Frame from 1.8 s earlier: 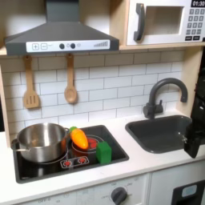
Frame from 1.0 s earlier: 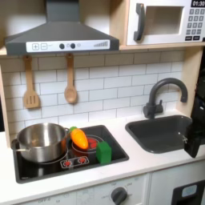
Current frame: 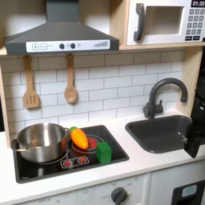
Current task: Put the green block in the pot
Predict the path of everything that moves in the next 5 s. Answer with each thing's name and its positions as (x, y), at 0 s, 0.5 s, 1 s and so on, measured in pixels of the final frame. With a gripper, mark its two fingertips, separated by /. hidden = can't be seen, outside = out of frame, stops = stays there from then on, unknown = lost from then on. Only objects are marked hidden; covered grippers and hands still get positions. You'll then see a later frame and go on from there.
black robot gripper: (193, 157)/(203, 150) (192, 155)/(203, 149) (185, 152)/(203, 146) (171, 141)/(190, 135) (160, 131)/(179, 126) (155, 125)/(172, 120) (147, 122)/(163, 116) (134, 122)/(150, 116) (125, 123)/(142, 115) (115, 124)/(131, 117) (107, 127)/(124, 119)

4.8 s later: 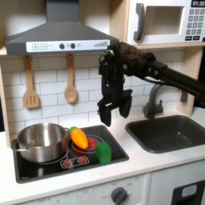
black robot gripper: (108, 126)/(125, 118) (105, 130)/(122, 122) (102, 134)/(120, 126) (99, 137)/(118, 130) (97, 141)/(116, 133) (96, 144)/(114, 136) (98, 151)/(116, 144) (99, 153)/(117, 146) (98, 156)/(116, 148) (97, 158)/(114, 150) (96, 158)/(114, 150)

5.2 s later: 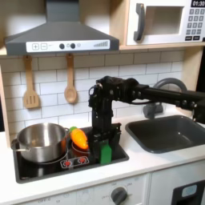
green block: (104, 153) (104, 153) (104, 153) (104, 152) (104, 150) (105, 146) (106, 139) (106, 134) (103, 135) (102, 134) (102, 129)
black robot gripper: (96, 159)/(114, 150) (96, 159)/(114, 150) (99, 158)/(112, 151) (100, 156)/(112, 149) (101, 153)/(113, 148) (102, 148)/(114, 143) (104, 141)/(115, 136) (104, 136)/(116, 131) (101, 138)/(113, 133) (100, 138)/(112, 132) (100, 132)/(111, 127)

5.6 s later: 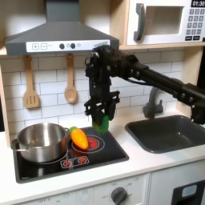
green block: (101, 123) (93, 122) (84, 120) (74, 119) (67, 121) (61, 127) (57, 128) (55, 128) (49, 130) (45, 132) (43, 141)
black robot gripper: (99, 125)/(111, 120) (91, 125)/(103, 120) (82, 124)/(94, 118) (73, 122)/(85, 117) (66, 124)/(78, 118) (60, 130)/(71, 124) (57, 132)/(68, 126) (55, 132)/(66, 125) (49, 135)/(60, 128) (46, 136)/(56, 129) (43, 139)/(58, 129)

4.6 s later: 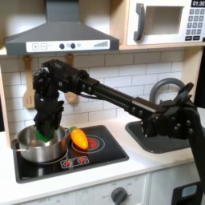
green block: (45, 132) (42, 143) (42, 146) stops
black robot gripper: (46, 136)/(56, 129) (43, 139)/(58, 129) (42, 140)/(58, 128) (43, 139)/(56, 129) (49, 137)/(58, 130) (55, 135)/(61, 131) (62, 133)/(65, 131) (73, 136)/(76, 135) (87, 139)/(90, 137) (101, 140)/(104, 138) (115, 140)/(119, 139)

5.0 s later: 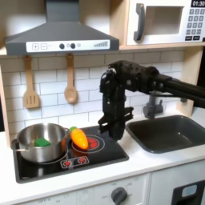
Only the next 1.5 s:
black robot gripper: (115, 140)/(119, 139) (128, 140)/(131, 138) (131, 141)/(138, 138) (126, 143)/(142, 136)

